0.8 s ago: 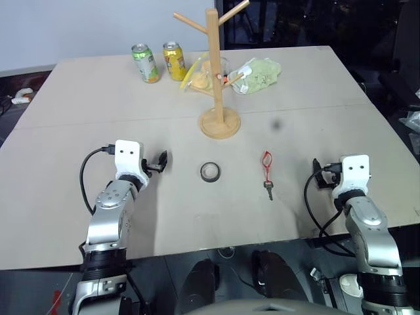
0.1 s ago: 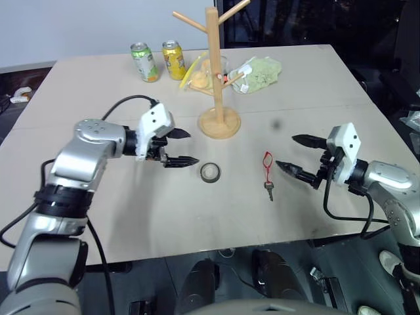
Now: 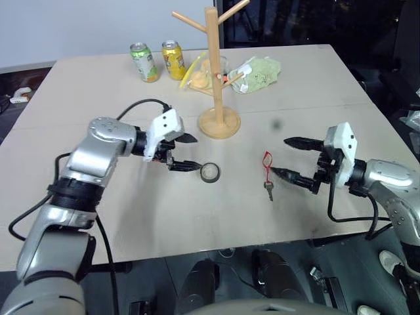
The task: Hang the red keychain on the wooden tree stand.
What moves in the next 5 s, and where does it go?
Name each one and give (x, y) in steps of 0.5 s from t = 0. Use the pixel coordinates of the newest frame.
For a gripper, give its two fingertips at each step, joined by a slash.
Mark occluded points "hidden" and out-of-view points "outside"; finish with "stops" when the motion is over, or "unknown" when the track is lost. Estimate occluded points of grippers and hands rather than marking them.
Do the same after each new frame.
black tape roll: (210, 172) (210, 172) (181, 152) (152, 131) hidden hidden hidden hidden (72, 156) hidden hidden
red keychain with key: (268, 176) (268, 176) (268, 176) (268, 176) (268, 176) (268, 176) (268, 176) (267, 176) (265, 167) (263, 135) (245, 108)
left gripper: (203, 166)/(198, 141) (217, 173)/(213, 148) (182, 150)/(180, 135) (147, 127)/(146, 123) (129, 130)/(122, 123) (147, 136)/(132, 120) (184, 157)/(173, 131) (212, 179)/(210, 146) (215, 177)/(213, 144) (214, 158)/(207, 128) (209, 131)/(194, 106)
right gripper: (270, 168)/(283, 140) (261, 177)/(274, 146) (254, 172)/(266, 141) (246, 168)/(258, 136) (243, 165)/(258, 137) (251, 167)/(269, 146) (255, 171)/(276, 158) (256, 173)/(275, 164) (262, 166)/(268, 163) (260, 137)/(265, 134) (245, 107)/(249, 103)

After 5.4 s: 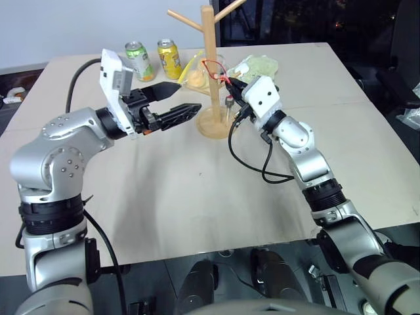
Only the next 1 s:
red keychain with key: (222, 89) (217, 90) (214, 93)
left gripper: (201, 105)/(181, 85) (197, 106)/(177, 86) (191, 109)/(171, 88)
right gripper: (226, 83)/(229, 78) (236, 97)/(245, 86) (251, 114)/(267, 93)

